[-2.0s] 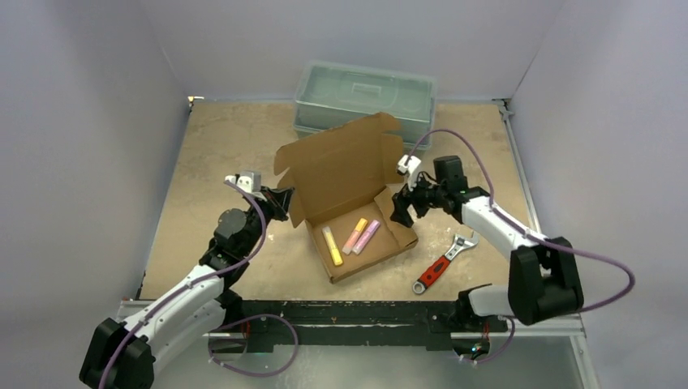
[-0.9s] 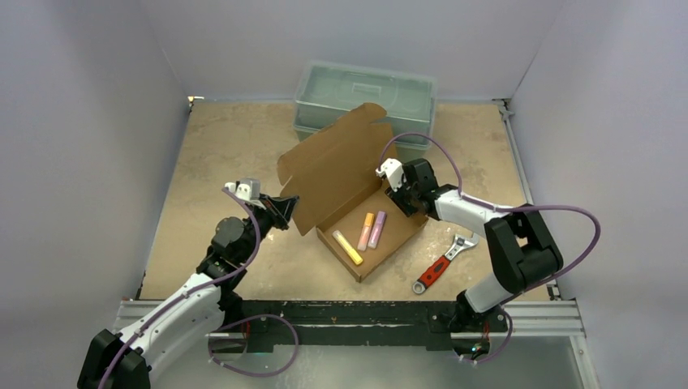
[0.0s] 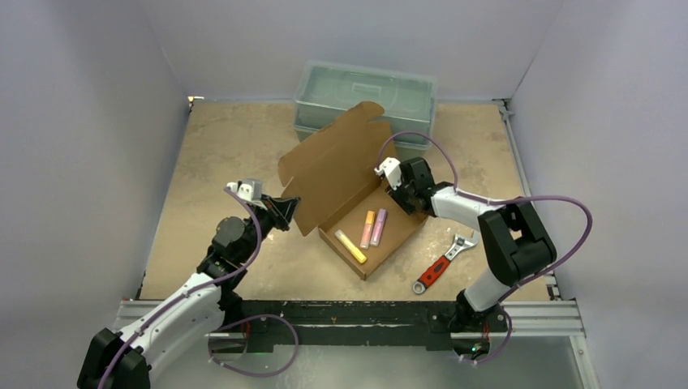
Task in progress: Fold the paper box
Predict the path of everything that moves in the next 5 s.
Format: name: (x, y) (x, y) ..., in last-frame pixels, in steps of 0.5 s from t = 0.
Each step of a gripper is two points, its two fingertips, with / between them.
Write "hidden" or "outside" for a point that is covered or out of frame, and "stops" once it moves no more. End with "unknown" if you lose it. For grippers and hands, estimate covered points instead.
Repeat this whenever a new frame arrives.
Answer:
brown cardboard box: (350, 191) (356, 189) (361, 192) (362, 194) stops
yellow marker: (350, 246) (344, 241) (343, 236) stops
robot's left gripper: (297, 196)/(298, 196) (300, 189)/(301, 190) (309, 188)/(310, 189) (309, 188)/(310, 189) (310, 186)/(311, 187) (309, 185)/(310, 186) (313, 187)/(318, 190) (280, 187)/(298, 189) (294, 201)/(296, 201) (321, 200)/(323, 200) (319, 203)/(322, 204)
robot's right gripper: (405, 203)/(413, 195) (406, 201)/(421, 178) (402, 228)/(405, 205) (416, 164)/(431, 136) (405, 156)/(411, 137) (407, 161)/(410, 156) stops

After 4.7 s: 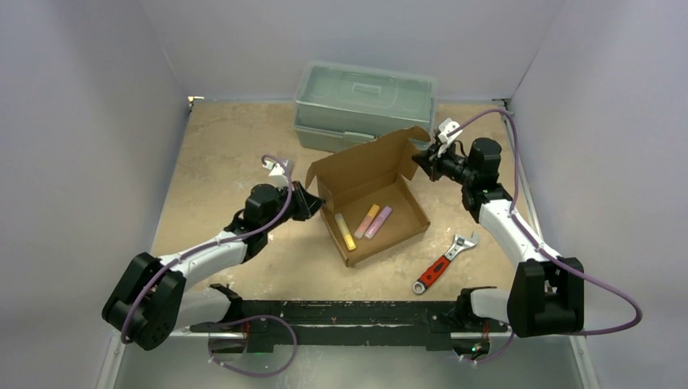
brown cardboard box: (367, 196) (366, 198) (365, 199) (364, 201) (363, 203) stops
robot's left gripper: (322, 200)/(324, 200) (313, 206)/(317, 206) (311, 211)/(314, 211) (320, 215)/(322, 215) (320, 214)/(322, 215) (318, 219)/(320, 219) (318, 219)/(320, 219) (316, 216)/(318, 216) (297, 201)/(312, 204) (290, 179)/(312, 194) (312, 157)/(327, 173)
robot's right gripper: (412, 156)/(412, 156) (413, 160)/(413, 160) (413, 162)/(413, 162) (412, 163)/(412, 163) (408, 169)/(410, 167) stops

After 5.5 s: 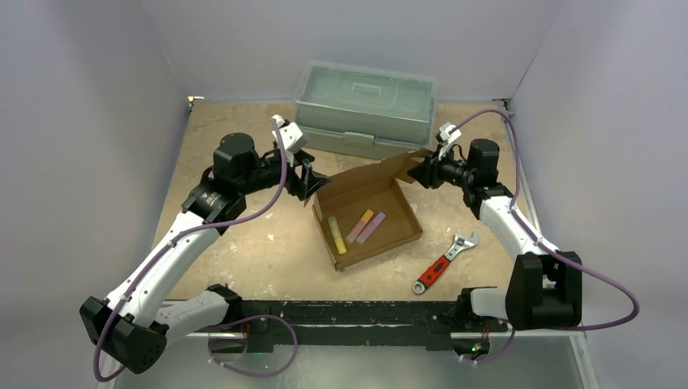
robot's left gripper: (316, 159)/(330, 178) (320, 162)/(329, 176) (325, 169)/(328, 174) (322, 168)/(323, 169) (320, 168)/(320, 169) (320, 169)/(320, 170) (319, 171)/(320, 172) (319, 178)/(320, 180) (321, 182)/(321, 183) stops
robot's right gripper: (408, 171)/(413, 167) (408, 170)/(413, 166) (407, 171)/(412, 167) (406, 172)/(413, 167) (399, 175)/(411, 162) (397, 168)/(401, 162) (392, 168)/(393, 166) (393, 172)/(393, 171) (392, 182)/(394, 179) (411, 187)/(416, 178) (401, 176)/(404, 136)

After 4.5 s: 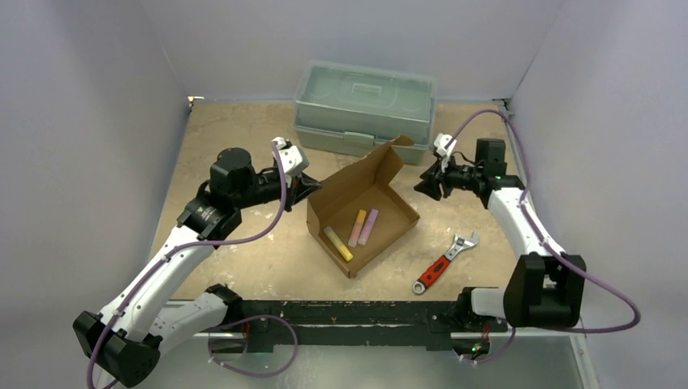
brown cardboard box: (362, 207) (362, 213) (364, 219) stops
robot's left gripper: (321, 185)/(322, 186) (326, 185)/(326, 186) (327, 185)/(328, 187) (329, 188)/(330, 189) (322, 183)/(329, 194) (254, 177)/(266, 180) (303, 239)/(304, 238) (316, 228)/(319, 227) (297, 220)/(303, 218) (312, 203)/(326, 206) (333, 226)/(342, 230)
robot's right gripper: (414, 187)/(419, 177) (395, 174)/(396, 135) (372, 185)/(367, 165) (377, 184)/(376, 178) (379, 188)/(378, 184) (379, 186)/(378, 183) (378, 185)/(377, 181) (378, 191)/(378, 187) (382, 208)/(381, 204) (394, 243)/(387, 222) (395, 241)/(393, 220)

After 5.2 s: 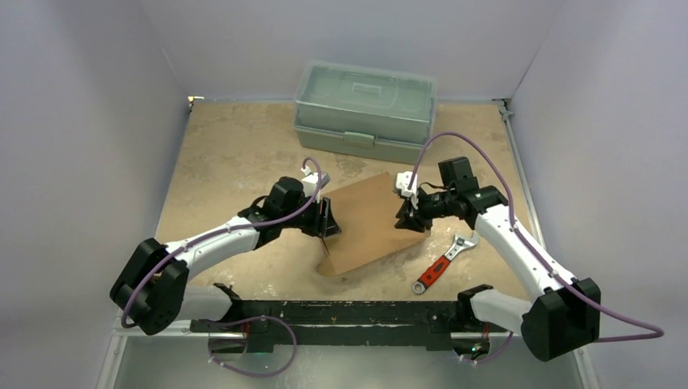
robot's left gripper: (331, 227)/(340, 230) (330, 227)/(339, 230) (318, 204)/(337, 209) (295, 225)/(316, 220) (302, 231)/(319, 223) (303, 232)/(320, 225) (303, 238)/(319, 229) (309, 241)/(325, 232) (315, 233)/(329, 223) (325, 229)/(334, 219) (327, 226)/(332, 217)
robot's right gripper: (395, 225)/(395, 217) (403, 216)/(404, 214) (400, 220)/(402, 211) (402, 213)/(404, 210) (405, 198)/(412, 193) (401, 203)/(407, 200) (406, 203)/(407, 203) (408, 202)/(409, 203) (409, 202)/(410, 203) (409, 202)/(410, 203) (413, 200)/(419, 200)

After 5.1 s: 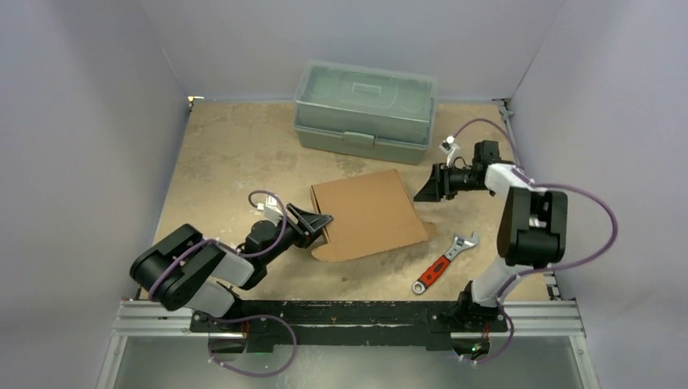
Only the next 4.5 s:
brown cardboard box: (371, 216) (362, 210) (356, 210) (357, 208) (357, 207) (356, 207) (347, 200) (342, 189) (358, 188) (364, 217)
robot's left gripper: (326, 225)/(331, 216) (320, 226)/(325, 212) (320, 229)/(322, 212) (321, 228)/(322, 210) (321, 227)/(322, 209) (319, 228)/(320, 207) (305, 216)/(309, 193) (274, 179)/(292, 175) (274, 189)/(295, 191) (283, 205)/(302, 205)
robot's right gripper: (414, 198)/(422, 195) (408, 228)/(407, 190) (381, 243)/(371, 209) (374, 237)/(365, 206) (369, 225)/(365, 201) (368, 223)/(366, 204) (369, 217)/(370, 196) (368, 205)/(372, 182) (371, 197)/(376, 183) (378, 213)/(382, 214)

